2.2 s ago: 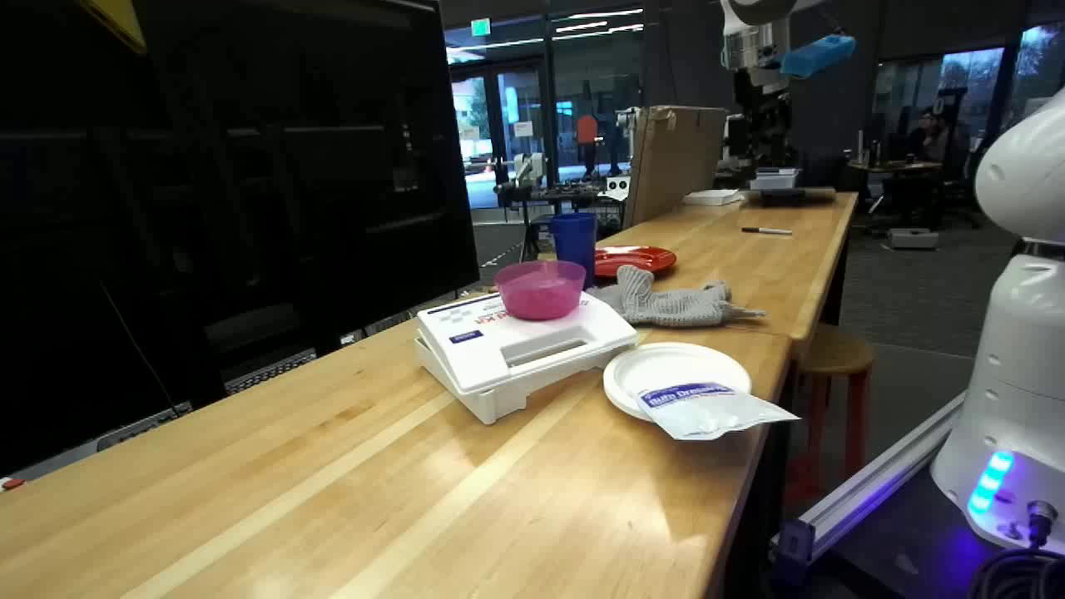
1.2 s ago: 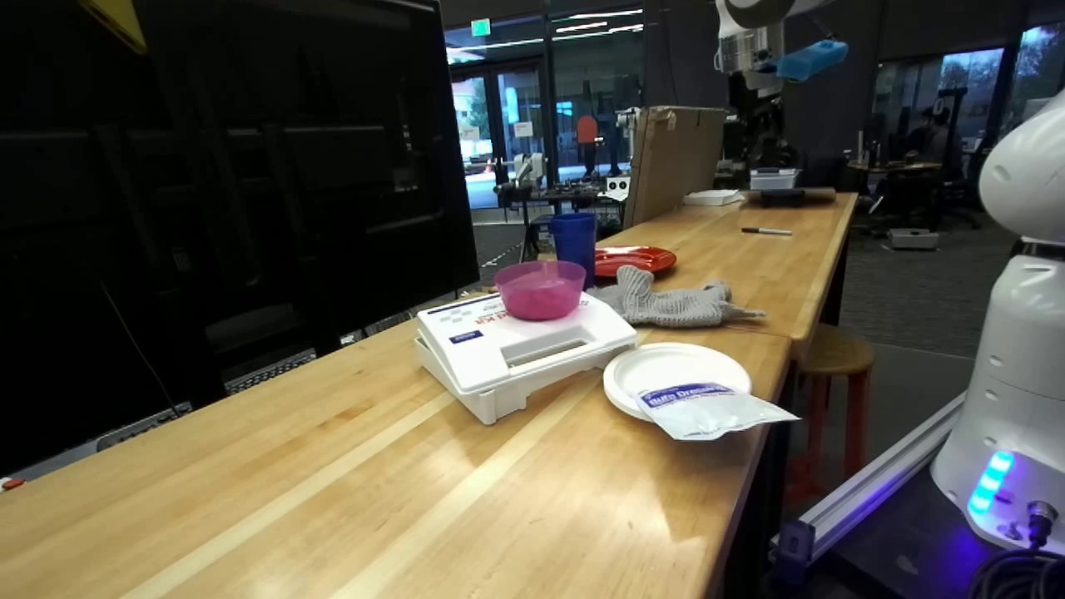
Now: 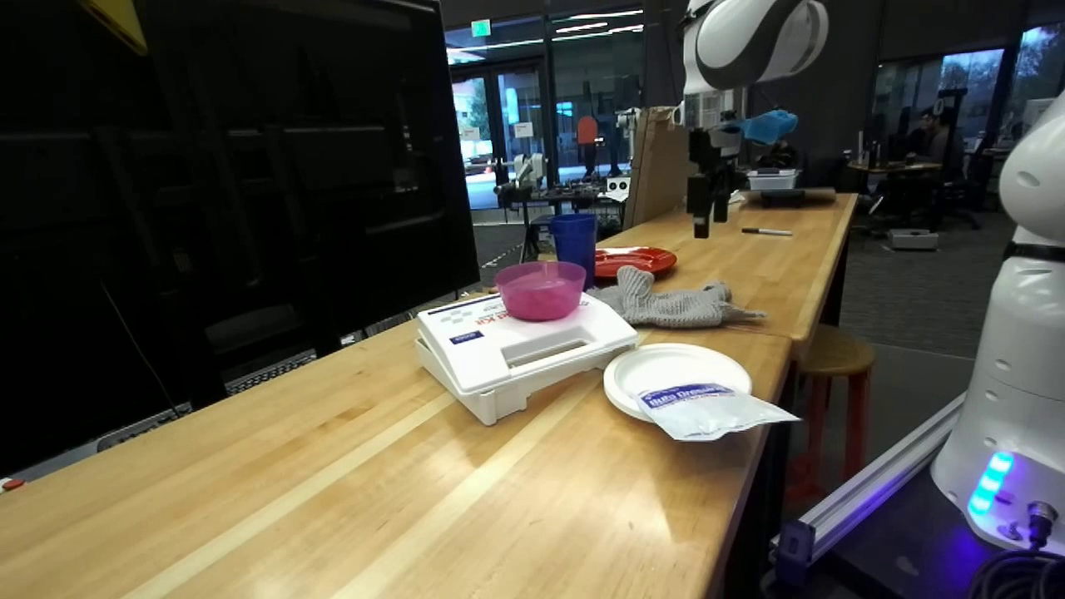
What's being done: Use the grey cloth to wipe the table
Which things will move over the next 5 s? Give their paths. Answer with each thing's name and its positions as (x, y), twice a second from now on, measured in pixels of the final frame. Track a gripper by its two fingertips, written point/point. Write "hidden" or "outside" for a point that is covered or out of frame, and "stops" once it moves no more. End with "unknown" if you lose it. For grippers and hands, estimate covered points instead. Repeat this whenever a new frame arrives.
gripper: (719, 223)/(702, 238) (704, 245)/(686, 256) (676, 248)/(658, 253) (635, 199)/(612, 200) (633, 196)/(609, 197) (634, 217)/(610, 219) (638, 232)/(615, 237) (640, 250)/(618, 256) (647, 260)/(626, 270) (646, 268)/(626, 279) (645, 276)/(625, 288)

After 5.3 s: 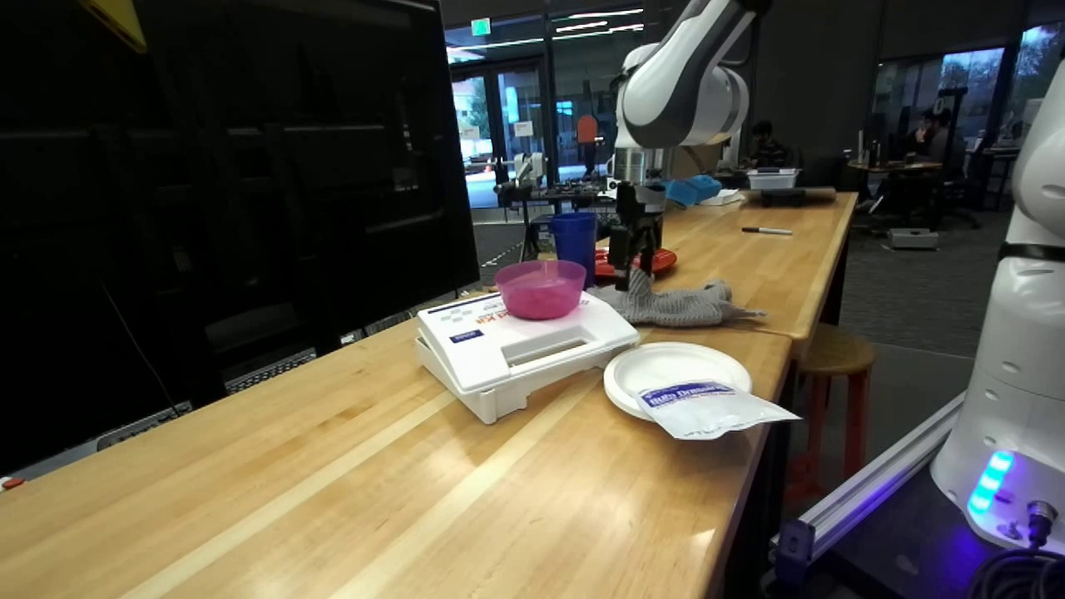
grey cloth: (669, 304) (669, 304) (672, 304) (682, 305) (701, 306) (717, 306) (733, 306) (746, 306) (750, 304) (759, 301) (769, 298)
gripper: (644, 278)/(623, 292) (646, 289)/(628, 301) (642, 300)/(637, 303) (655, 304)/(653, 306) (681, 307)/(678, 309) (707, 308)/(703, 310) (720, 302)/(716, 304) (727, 301)/(724, 302) (740, 298)/(736, 299) (764, 287)/(760, 288) (766, 286)/(762, 288)

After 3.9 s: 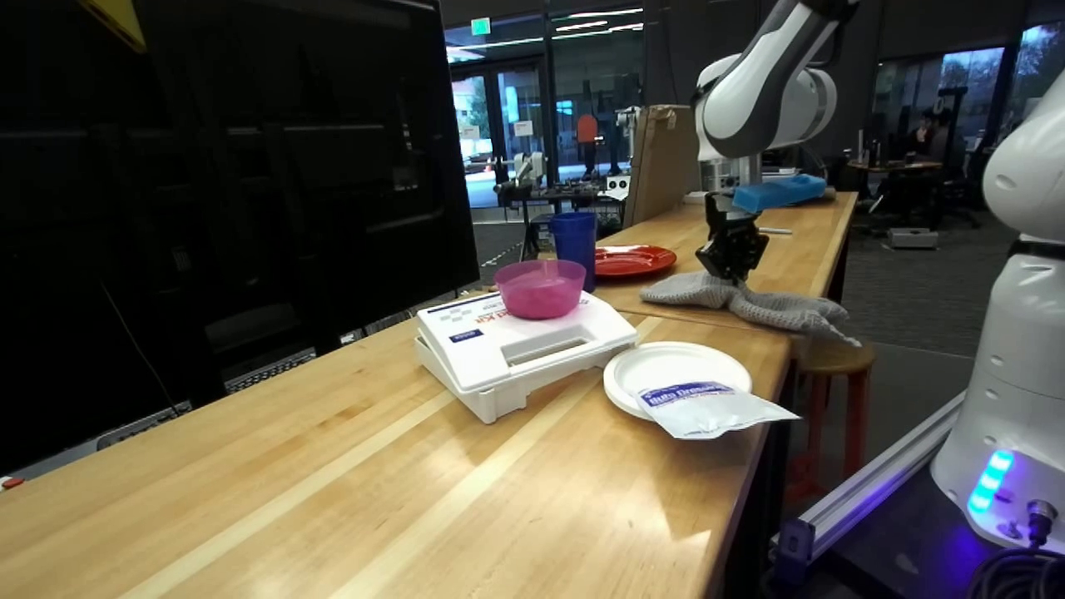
grey cloth: (749, 304) (758, 301) (768, 298) (773, 294) (769, 286) (766, 279) (767, 273) (776, 269) (785, 265) (781, 263) (767, 264)
gripper: (737, 299)/(733, 301) (762, 288)/(758, 289) (765, 286)/(761, 288) (767, 275)/(763, 276) (757, 255)/(753, 256) (750, 257)/(747, 258) (749, 260)/(746, 261) (759, 253)/(755, 254) (778, 250)/(774, 251) (781, 255)/(778, 256) (750, 263)/(747, 264)

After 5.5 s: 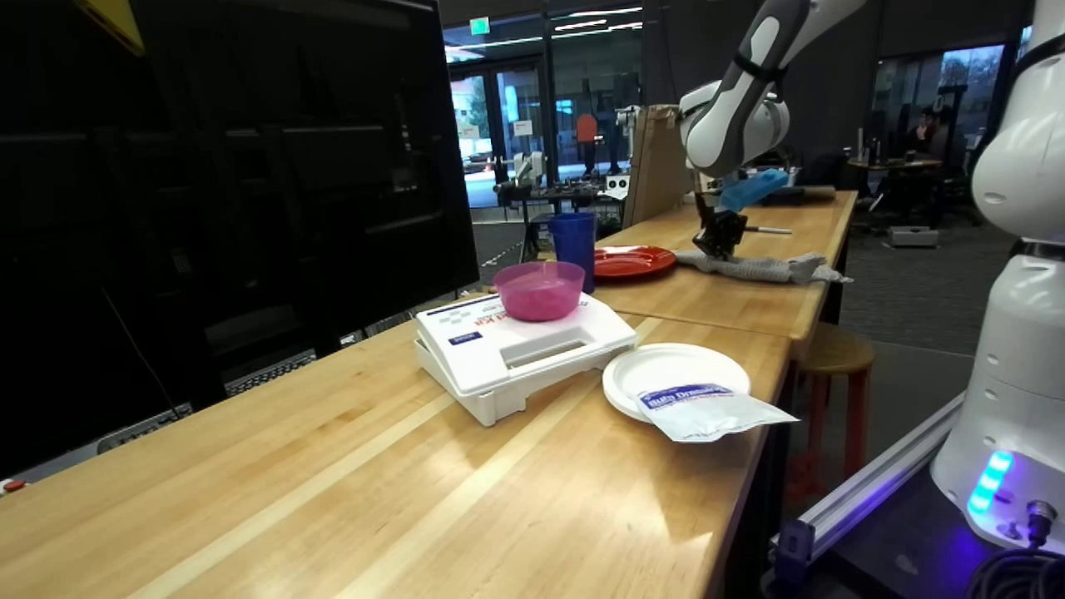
grey cloth: (759, 268) (760, 275) (758, 278) (755, 282) (745, 292) (737, 305) (734, 319) (732, 325) (732, 326) (729, 323) (738, 309)
gripper: (728, 268)/(725, 270) (733, 275)/(730, 277) (729, 279)/(727, 281) (725, 283)/(722, 285) (717, 294)/(714, 296) (713, 310)/(711, 312) (710, 322)/(707, 325) (709, 330)/(707, 333) (709, 332)/(707, 335) (706, 321)/(703, 324) (720, 301)/(716, 304)

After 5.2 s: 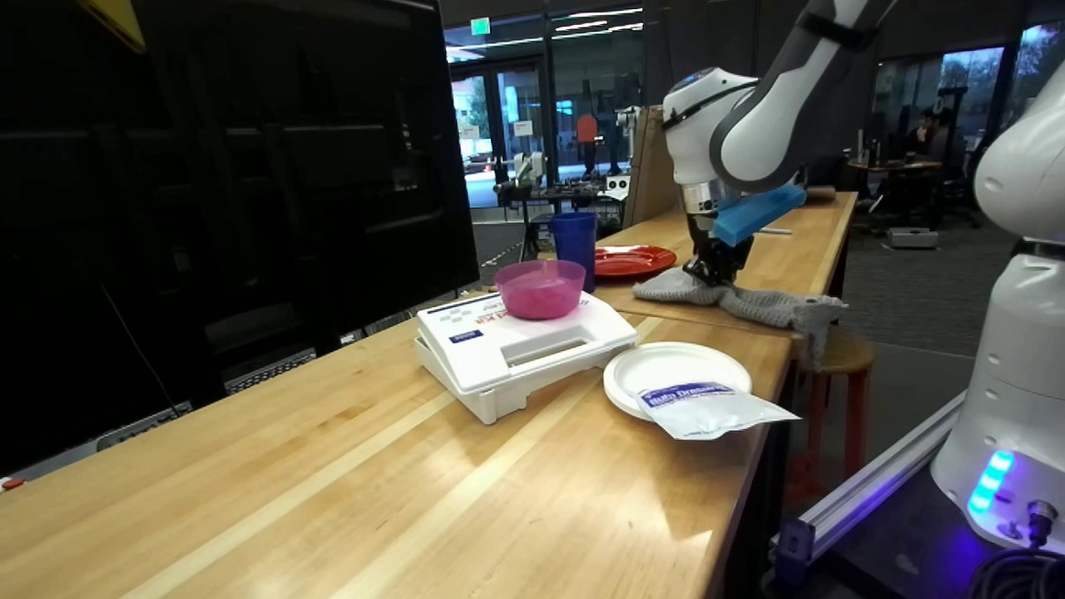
grey cloth: (742, 303) (769, 292) (780, 287) (778, 277) (774, 268) (772, 264) (763, 270) (754, 280) (741, 289) (717, 296) (703, 299)
gripper: (727, 297)/(723, 300) (759, 286)/(755, 288) (779, 280)/(774, 282) (775, 273)/(771, 274) (764, 264)/(760, 265) (759, 259)/(755, 261) (736, 267)/(732, 268) (718, 279)/(714, 281) (705, 290)/(702, 292) (682, 298)/(679, 300) (670, 303)/(667, 305)

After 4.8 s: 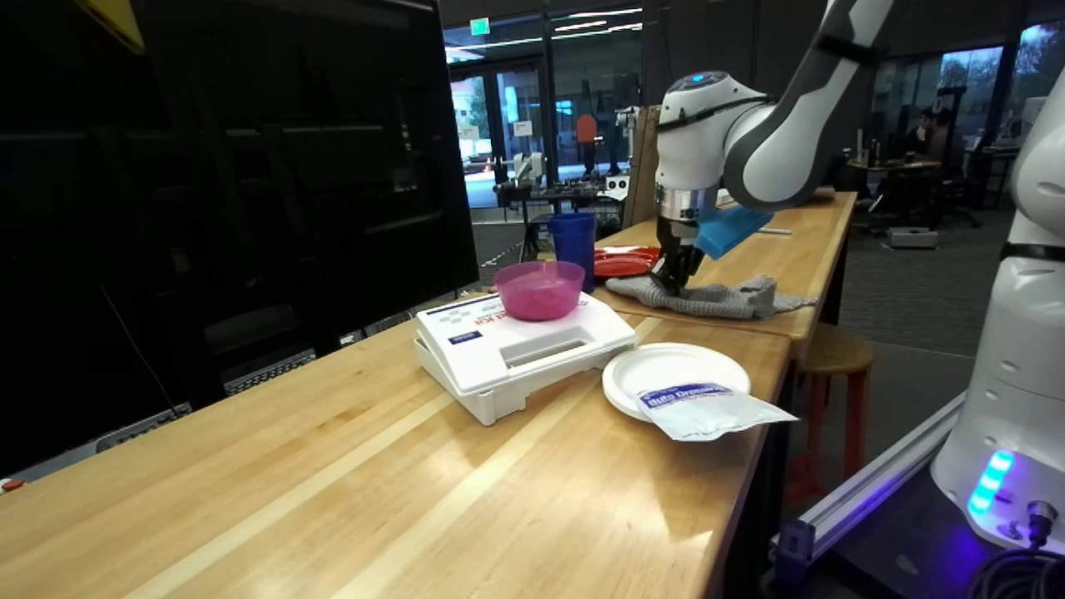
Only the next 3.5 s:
grey cloth: (706, 298) (699, 301) (702, 304) (705, 307) (710, 312) stops
gripper: (674, 301)/(671, 303) (669, 305)/(666, 307) (672, 308)/(669, 310) (675, 310)/(671, 311) (688, 309)/(673, 314) (707, 305)/(671, 319) (717, 297)/(674, 311) unknown

